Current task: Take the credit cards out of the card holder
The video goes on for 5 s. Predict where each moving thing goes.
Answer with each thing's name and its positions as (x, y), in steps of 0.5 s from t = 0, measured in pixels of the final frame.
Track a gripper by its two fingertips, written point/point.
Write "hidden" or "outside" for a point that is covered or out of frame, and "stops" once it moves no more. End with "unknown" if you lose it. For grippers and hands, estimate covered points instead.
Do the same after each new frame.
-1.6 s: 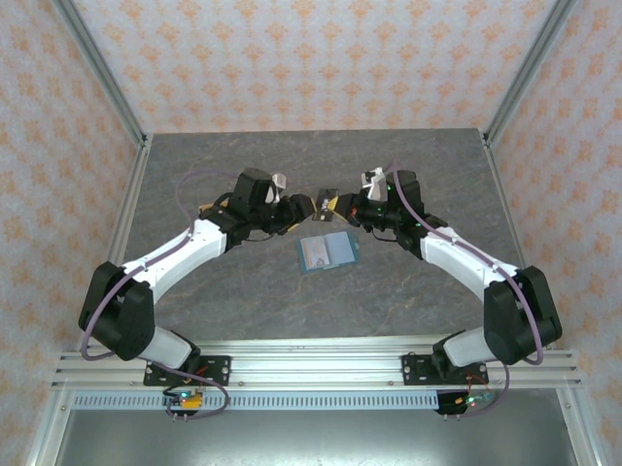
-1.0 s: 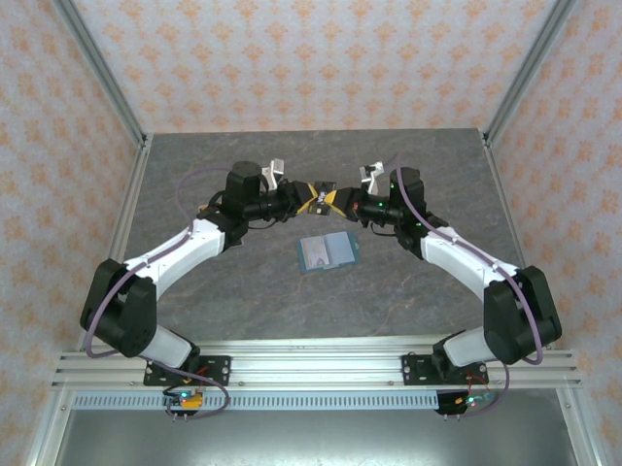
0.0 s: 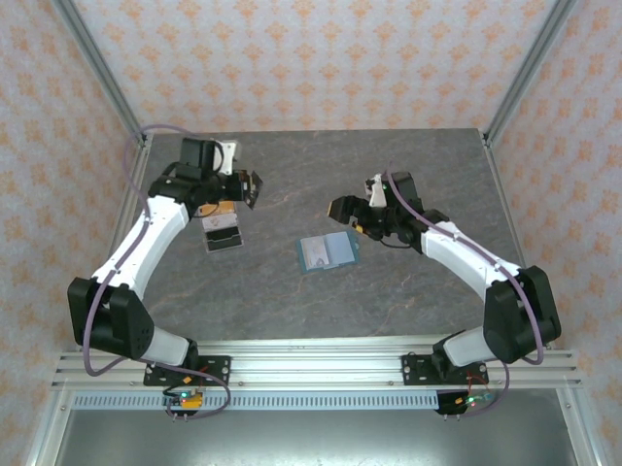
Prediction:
black credit card: (253, 190) (237, 211) (222, 231) (226, 232) (233, 229) (238, 230) (238, 231) (238, 231) hidden hidden hidden
robot's left gripper: (250, 184)/(250, 184) (229, 195)/(229, 195) (226, 222)/(226, 222) (230, 226)/(230, 226) (241, 219)/(241, 219) (236, 214)/(240, 221) (240, 189)/(249, 199) (264, 207)/(282, 211) (280, 234)/(297, 235) (299, 245)/(309, 242) (304, 251)/(311, 247)
robot's right gripper: (330, 213)/(353, 224) (335, 208)/(359, 219) (333, 204)/(358, 215) (331, 202)/(356, 214) (331, 202)/(356, 215) (331, 202)/(355, 215) (326, 217)/(353, 226) (316, 248)/(340, 248) (326, 253)/(343, 252) stops

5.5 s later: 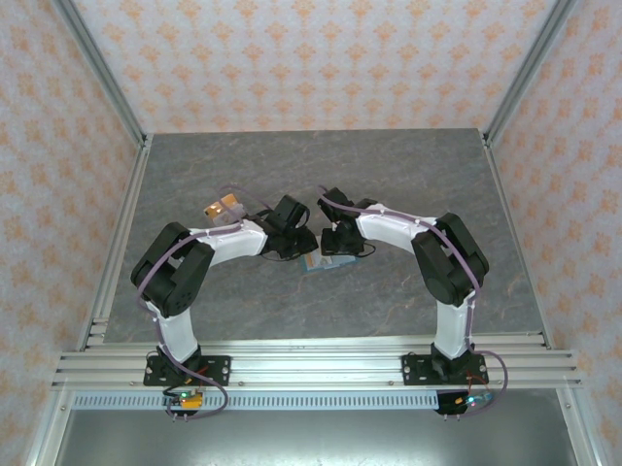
white card with black stripe: (320, 251) (317, 254) (316, 257) (324, 259) (330, 259) (330, 259) (330, 259) (330, 259) (331, 257) (325, 256) (314, 251)
robot's left gripper: (308, 250)/(314, 247) (311, 247)/(311, 247) (302, 254)/(302, 254) (319, 247)/(330, 243) (323, 246)/(335, 241) (315, 250)/(326, 245) (316, 253)/(324, 250) (320, 255)/(326, 252) (323, 251)/(325, 250) (321, 251)/(321, 251) (304, 244)/(304, 244)
robot's right gripper: (329, 252)/(343, 251) (328, 251)/(343, 251) (326, 239)/(344, 241) (338, 232)/(355, 235) (344, 229)/(358, 231) (340, 247)/(348, 248) (338, 252)/(344, 253) (340, 254)/(344, 255) (341, 254)/(345, 254) (341, 254)/(345, 254) (331, 241)/(347, 244)

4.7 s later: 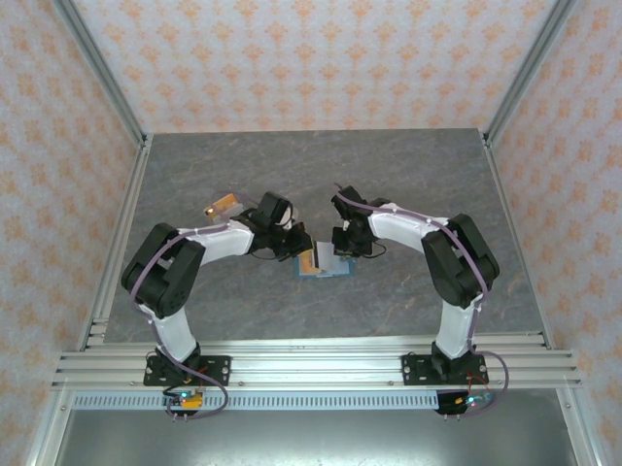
white card with black stripe: (323, 255) (308, 248) (317, 222) (318, 209) (312, 204) (307, 200) (285, 200) (240, 208) (230, 213) stops
robot's left gripper: (312, 249)/(312, 248) (301, 240)/(301, 240) (307, 215)/(307, 215) (307, 203)/(307, 203) (302, 204)/(307, 196) (314, 200)/(314, 199) (276, 201)/(276, 201) (236, 202)/(236, 202) (222, 212)/(223, 212) (226, 214)/(226, 214) (224, 214)/(226, 217)
robot's right gripper: (340, 253)/(345, 253) (322, 227)/(343, 233) (314, 209)/(325, 220) (316, 203)/(319, 208) (318, 193)/(319, 195) (319, 188)/(320, 191) (327, 198)/(343, 213) (336, 203)/(361, 217) stops

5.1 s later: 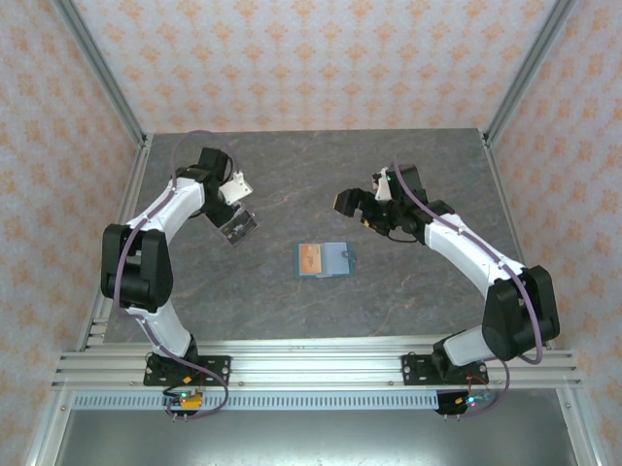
robot's left gripper: (221, 213)/(224, 217) (213, 190)/(224, 198) (214, 218)/(235, 217) (235, 245)/(254, 238) (280, 257)/(291, 254) (300, 252)/(305, 250) (301, 256)/(305, 255) stops
robot's right gripper: (337, 207)/(361, 220) (337, 213)/(363, 224) (309, 249)/(330, 252) (315, 251)/(326, 254) (326, 255)/(332, 257) (321, 251)/(326, 254) (325, 248)/(331, 251) (319, 256)/(324, 258) (318, 257)/(323, 259) (320, 259)/(322, 260) (323, 261)/(324, 261)

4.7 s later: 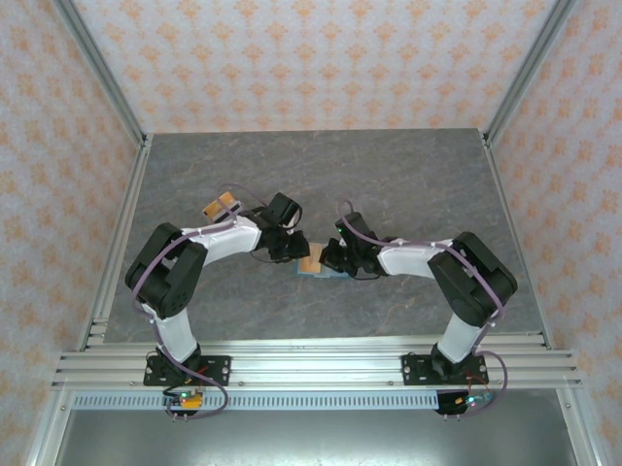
orange credit card: (310, 258) (311, 258) (311, 258) (312, 258) (315, 257) (318, 258) (318, 258) (317, 258) (316, 257) (315, 257) (327, 254)
robot's right gripper: (322, 260)/(323, 260) (321, 260)/(325, 261) (320, 260)/(324, 262) (323, 261)/(323, 262) (325, 259)/(325, 259) (330, 262)/(331, 262) (329, 262)/(332, 263) (325, 259)/(330, 262) (324, 258)/(328, 261) (325, 260)/(325, 260) (337, 257)/(337, 257)

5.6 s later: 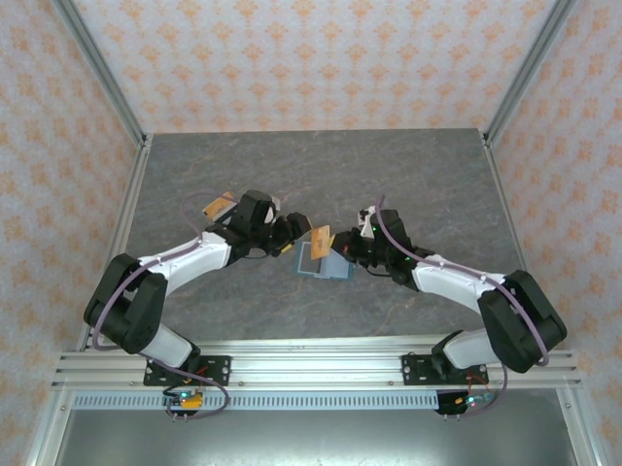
orange credit card: (320, 242) (315, 220) (313, 214) (272, 207) (246, 201) (229, 197) (220, 196) (220, 202) stops
robot's left gripper: (294, 242)/(310, 229) (311, 218)/(318, 208) (312, 208)/(312, 208) (286, 201)/(287, 201) (229, 188)/(230, 188) (218, 191)/(218, 191) (222, 188)/(222, 188) (224, 197)/(224, 197) (219, 194)/(226, 201) (199, 170)/(215, 175) (191, 212)/(213, 205)
robot's right gripper: (330, 243)/(330, 243) (327, 223)/(327, 223) (327, 218)/(328, 220) (338, 217)/(363, 231) (348, 221)/(375, 233) (355, 221)/(381, 233) (351, 222)/(377, 233) (350, 221)/(375, 234) (350, 221)/(374, 234) (344, 227)/(369, 239) (315, 248)/(336, 251)

